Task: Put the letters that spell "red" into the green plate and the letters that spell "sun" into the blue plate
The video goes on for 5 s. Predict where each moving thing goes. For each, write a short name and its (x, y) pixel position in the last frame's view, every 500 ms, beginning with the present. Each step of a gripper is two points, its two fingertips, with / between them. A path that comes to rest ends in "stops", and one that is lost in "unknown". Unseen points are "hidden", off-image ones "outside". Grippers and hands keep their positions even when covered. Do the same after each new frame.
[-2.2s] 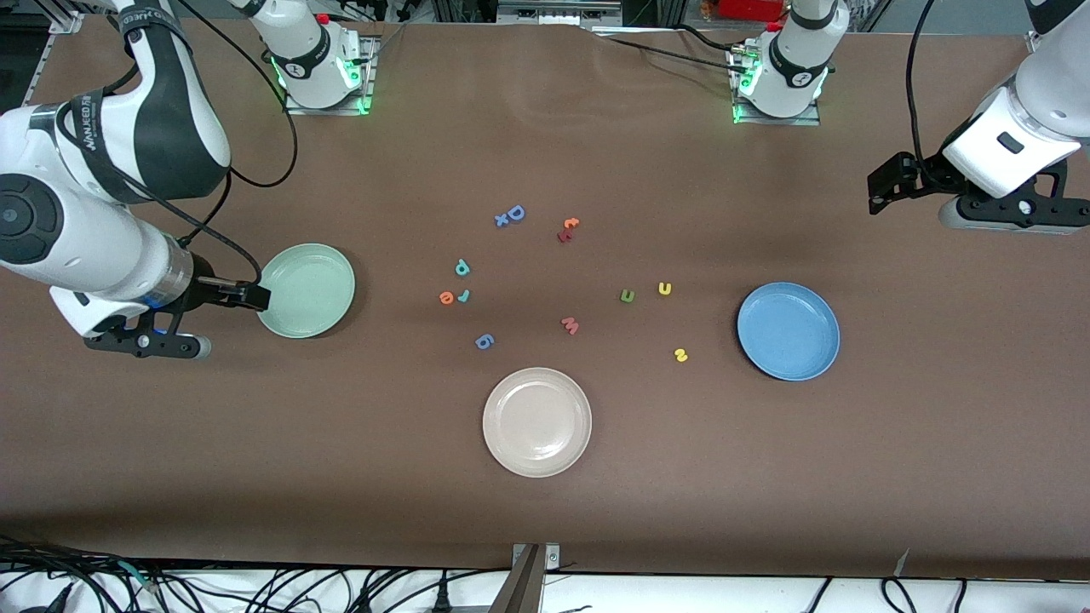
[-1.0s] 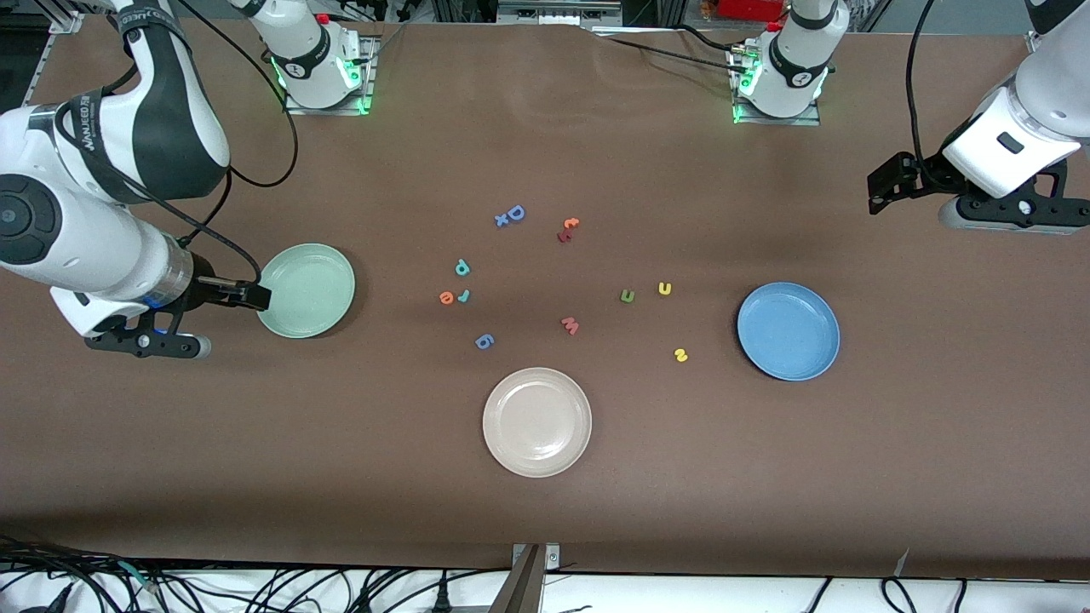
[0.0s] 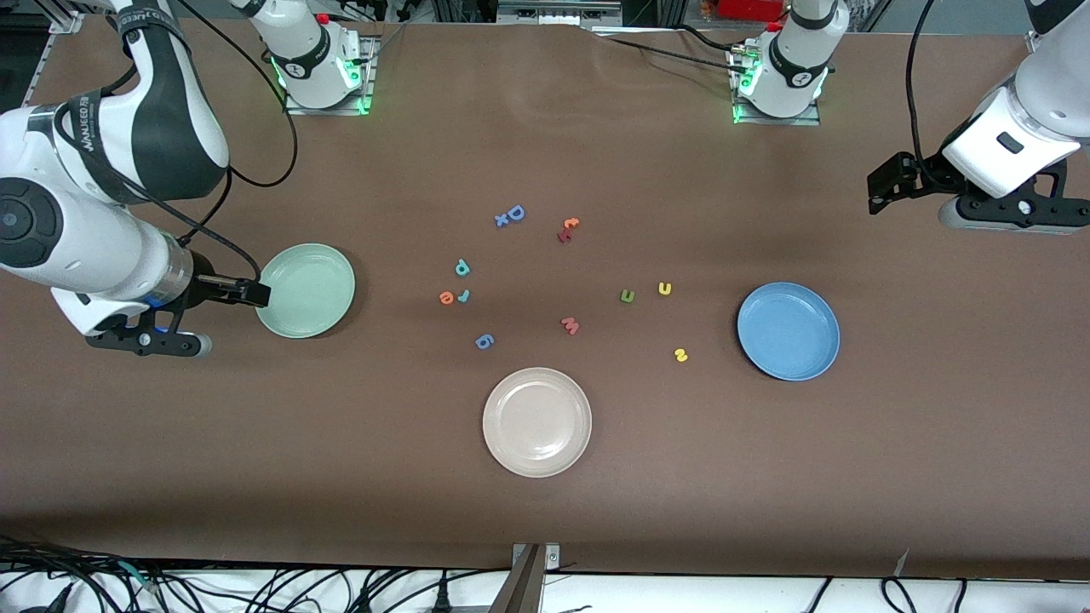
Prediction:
robot's left gripper: (873, 207)/(941, 212) (873, 207)/(941, 212) (873, 207)/(941, 212) (872, 207)/(940, 212) (872, 207)/(940, 212) (872, 207)/(940, 212) (872, 207)/(940, 212) (871, 205)/(939, 210) (871, 207)/(939, 209) (848, 231)/(913, 235) (757, 301)/(811, 310)
robot's right gripper: (200, 293)/(260, 301) (200, 293)/(260, 301) (201, 293)/(261, 301) (201, 293)/(261, 301) (201, 293)/(261, 301) (201, 293)/(261, 301) (201, 293)/(261, 301) (201, 293)/(261, 301) (209, 290)/(268, 299) (293, 263)/(346, 280) (392, 256)/(438, 275)

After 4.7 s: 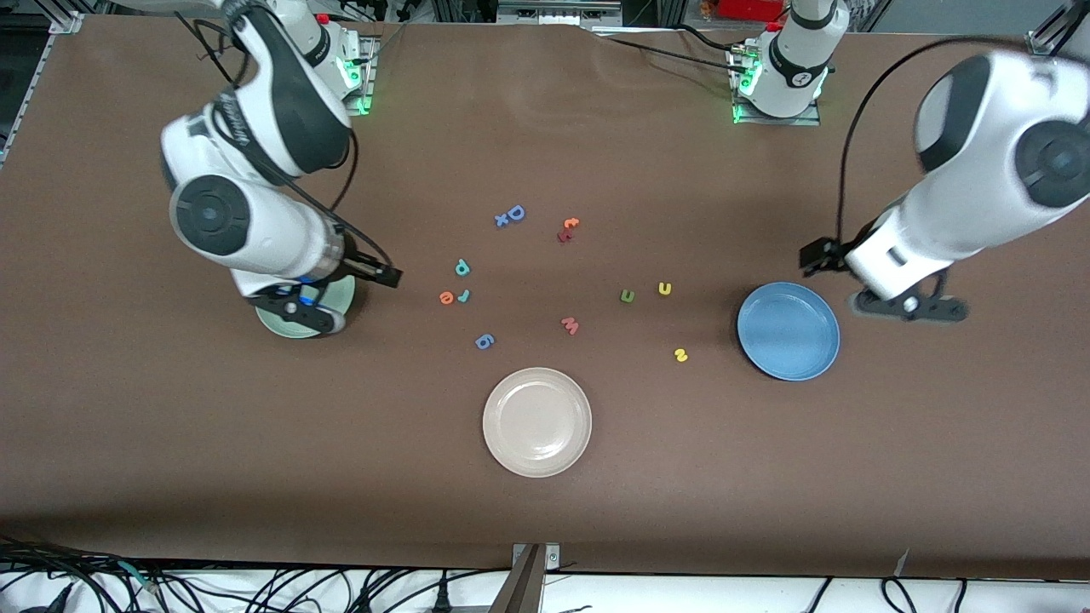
yellow letter s: (680, 354) (680, 354) hidden hidden hidden hidden hidden hidden hidden (785, 337) (785, 337)
robot's left gripper: (809, 268)/(868, 275) (708, 318)/(758, 330) (664, 344)/(708, 356) (659, 344)/(701, 357) (664, 346)/(692, 355) (668, 349)/(682, 354) (704, 347)/(718, 351) (785, 333)/(799, 336) (767, 324)/(796, 332) (688, 295)/(733, 306) (651, 282)/(691, 294)
robot's right gripper: (338, 257)/(389, 276) (413, 253)/(456, 269) (438, 251)/(476, 264) (445, 261)/(485, 266) (446, 266)/(477, 269) (455, 268)/(469, 269) (449, 268)/(463, 270) (379, 271)/(395, 274) (294, 287)/(310, 288) (275, 290)/(289, 289) (271, 294)/(308, 292)

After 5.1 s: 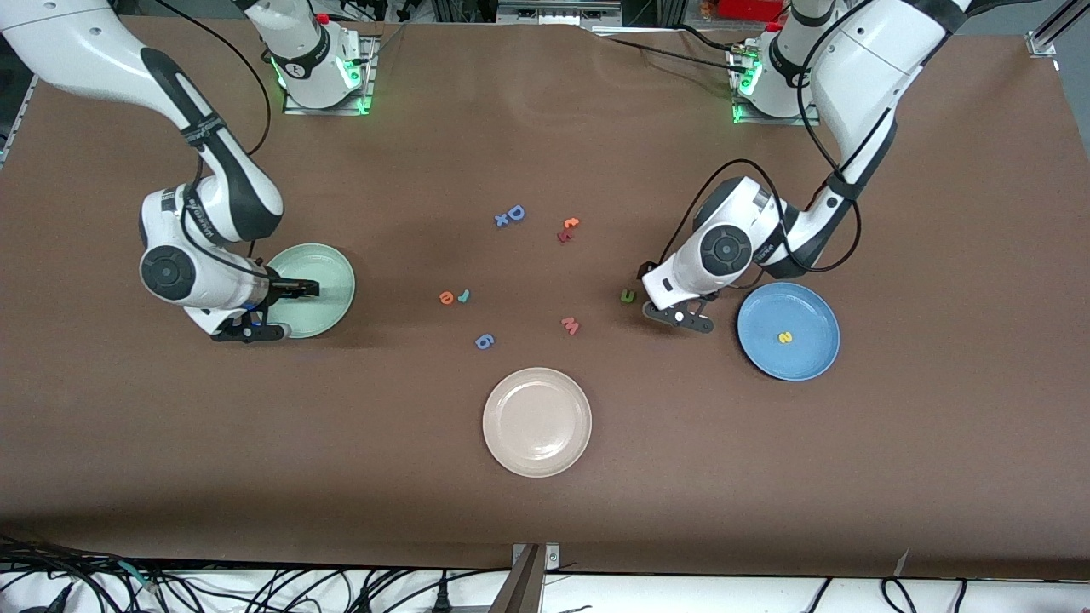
robot's left gripper: (648, 279)/(688, 291) (649, 279)/(669, 285) (664, 279)/(676, 283) (732, 286)/(746, 291) (755, 299)/(769, 304) (757, 315)/(774, 322) (707, 304)/(750, 319) (628, 289)/(672, 299) (605, 284)/(646, 295) (608, 285)/(642, 294) (621, 294)/(632, 297)
robot's right gripper: (276, 293)/(314, 292) (353, 276)/(391, 285) (416, 276)/(450, 290) (424, 290)/(457, 303) (428, 293)/(457, 305) (432, 296)/(452, 304) (439, 294)/(456, 301) (443, 296)/(455, 301) (425, 297)/(438, 303) (354, 298)/(368, 302) (315, 294)/(329, 296)

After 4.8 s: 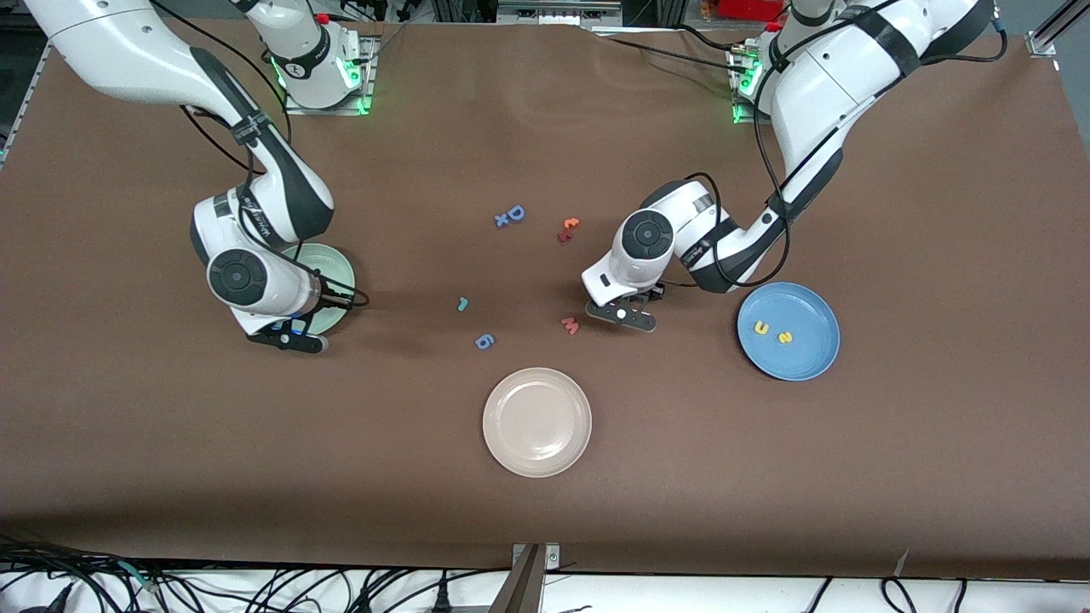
robot's left gripper: (616, 290)/(631, 294) (652, 300)/(664, 302) (745, 302)/(758, 306) (780, 299)/(794, 305) (763, 295)/(804, 315) (783, 305)/(835, 324) (824, 269)/(887, 287) (884, 237)/(949, 244) (887, 202)/(955, 208) stops
robot's right gripper: (323, 298)/(337, 301) (304, 285)/(318, 287) (302, 278)/(318, 280) (313, 282)/(354, 288) (401, 293)/(439, 304) (446, 294)/(482, 308) (439, 304)/(473, 316) (444, 305)/(470, 315) (449, 306)/(468, 314) (460, 303)/(473, 308) (462, 305)/(470, 307)

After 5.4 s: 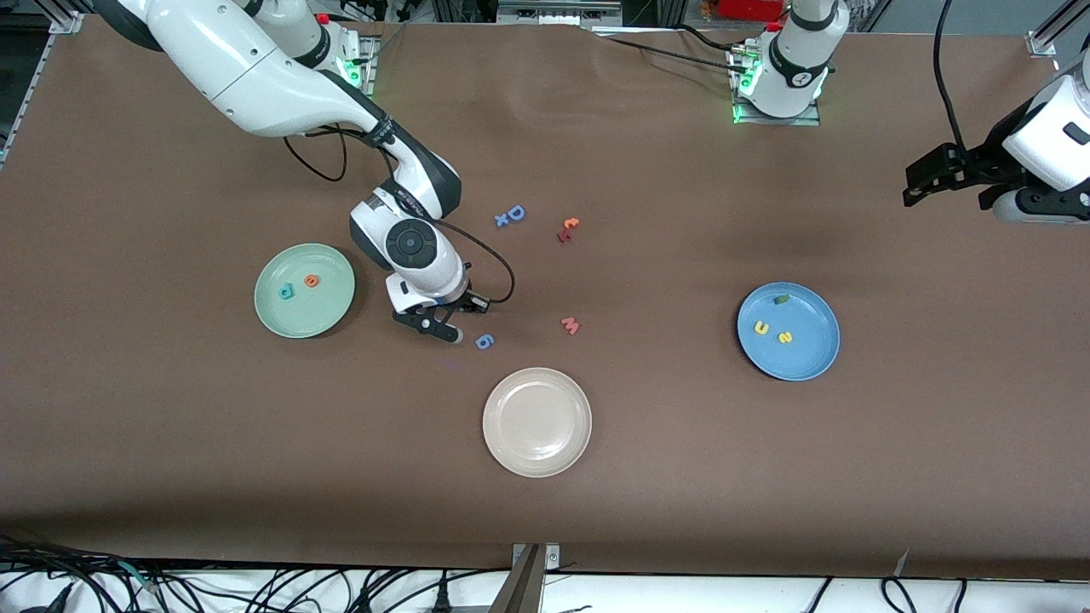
robot's left gripper: (907, 199)/(974, 203) (903, 199)/(971, 203) (884, 207)/(951, 212) (868, 212)/(935, 219) (870, 213)/(937, 220) (869, 223)/(937, 230) stops
robot's right gripper: (462, 305)/(470, 307) (447, 304)/(454, 308) (396, 301)/(405, 304) (330, 293)/(339, 295) (332, 275)/(340, 277) (317, 274)/(346, 278) (259, 262)/(310, 272) (211, 242)/(271, 256) (196, 238)/(257, 252) (172, 234)/(234, 246) (170, 240)/(232, 251)

